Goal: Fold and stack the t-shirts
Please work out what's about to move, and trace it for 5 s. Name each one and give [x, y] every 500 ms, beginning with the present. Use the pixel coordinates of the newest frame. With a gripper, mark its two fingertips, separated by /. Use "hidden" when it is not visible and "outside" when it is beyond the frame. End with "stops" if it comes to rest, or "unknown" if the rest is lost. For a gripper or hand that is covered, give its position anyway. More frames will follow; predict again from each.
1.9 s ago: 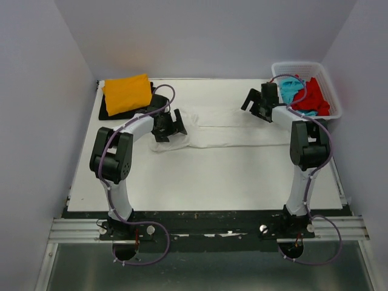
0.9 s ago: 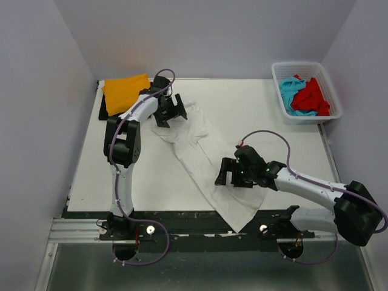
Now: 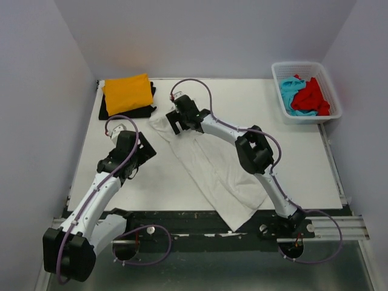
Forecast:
white t-shirt: [210, 165] [219, 153] [222, 148] [222, 146] [222, 145] [218, 145] [217, 145] [216, 146] [215, 137] [215, 128] [216, 123]
robot's left gripper: [134, 162]/[152, 150] [139, 155]/[157, 144] [167, 158]/[186, 152] [194, 193]/[211, 195] [204, 205]/[209, 205] [199, 204]/[199, 204] [193, 204]/[193, 204] [194, 206]/[194, 206] [201, 183]/[201, 183] [197, 142]/[197, 142] [194, 123]/[194, 122]
robot's right gripper: [176, 129]/[192, 120] [200, 105]/[217, 108] [209, 99]/[225, 106] [232, 126]/[251, 134] [245, 147]/[264, 157] [244, 171]/[264, 177] [238, 197]/[254, 201] [241, 203]/[241, 203] [236, 180]/[237, 180] [236, 141]/[236, 142] [237, 122]/[237, 122]

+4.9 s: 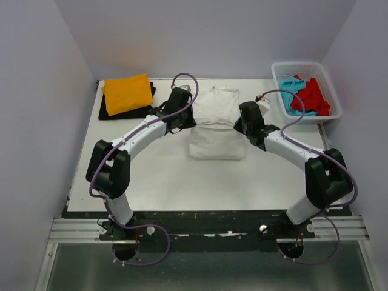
white t-shirt: [216, 123] [215, 122] [215, 121] [215, 121] [215, 121] [215, 121] [215, 121] [215, 121] [216, 128] [212, 147] [206, 155]
robot's left gripper: [194, 124]/[194, 124] [194, 118]/[195, 118] [182, 121]/[200, 118] [174, 157]/[192, 152] [180, 152]/[195, 147] [191, 155]/[197, 153] [195, 155]/[196, 155] [195, 155]/[195, 155] [194, 155]/[195, 155] [189, 195]/[189, 195] [188, 184]/[188, 184]
robot's right gripper: [237, 123]/[237, 123] [236, 118]/[236, 118] [227, 112]/[243, 120] [203, 114]/[217, 119] [209, 110]/[224, 116] [239, 124]/[255, 135] [240, 142]/[257, 152] [240, 152]/[247, 157] [239, 156]/[239, 156] [239, 187]/[239, 187] [242, 168]/[242, 168]

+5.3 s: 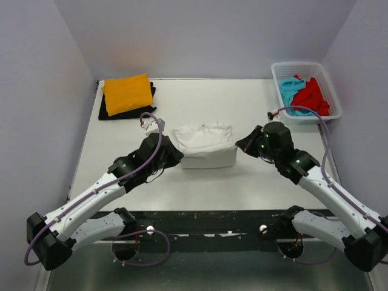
white t-shirt: [206, 146] [206, 140] [206, 130] [207, 129] [207, 130] [209, 136] [209, 155] stops
robot's left gripper: [182, 155]/[182, 154] [179, 127]/[179, 127] [180, 111]/[180, 111] [174, 114]/[190, 109] [186, 116]/[202, 112] [187, 142]/[203, 138] [190, 167]/[207, 164] [190, 152]/[207, 148] [184, 152]/[201, 146] [171, 161]/[189, 153] [193, 162]/[196, 160]
robot's right gripper: [238, 142]/[239, 143] [235, 113]/[235, 113] [232, 107]/[232, 108] [226, 109]/[234, 113] [212, 101]/[224, 108] [209, 113]/[221, 120] [217, 130]/[229, 136] [214, 149]/[225, 155] [219, 154]/[231, 161] [239, 144]/[253, 153] [243, 146]/[259, 156]

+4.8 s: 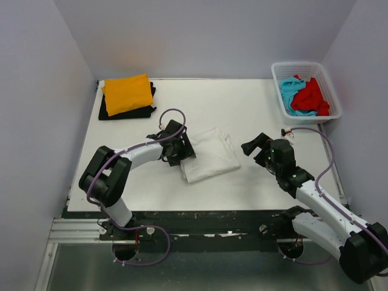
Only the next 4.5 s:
white t-shirt: [207, 155] [213, 152] [190, 135] [161, 106] [142, 84] [139, 82] [135, 87] [128, 90] stops
robot's left gripper: [182, 162]/[195, 156] [190, 154]/[190, 154] [172, 121]/[173, 121] [146, 87]/[146, 87] [133, 66]/[133, 66] [127, 65]/[127, 65] [115, 79]/[115, 79] [102, 86]/[114, 83] [100, 90]/[122, 82] [145, 155]/[164, 150]
robot's right gripper: [243, 145]/[258, 155] [244, 147]/[259, 156] [244, 147]/[259, 157] [246, 148]/[262, 158] [246, 150]/[263, 160] [246, 150]/[263, 160] [247, 149]/[264, 159] [247, 151]/[264, 161] [250, 147]/[267, 157] [257, 153]/[274, 164]

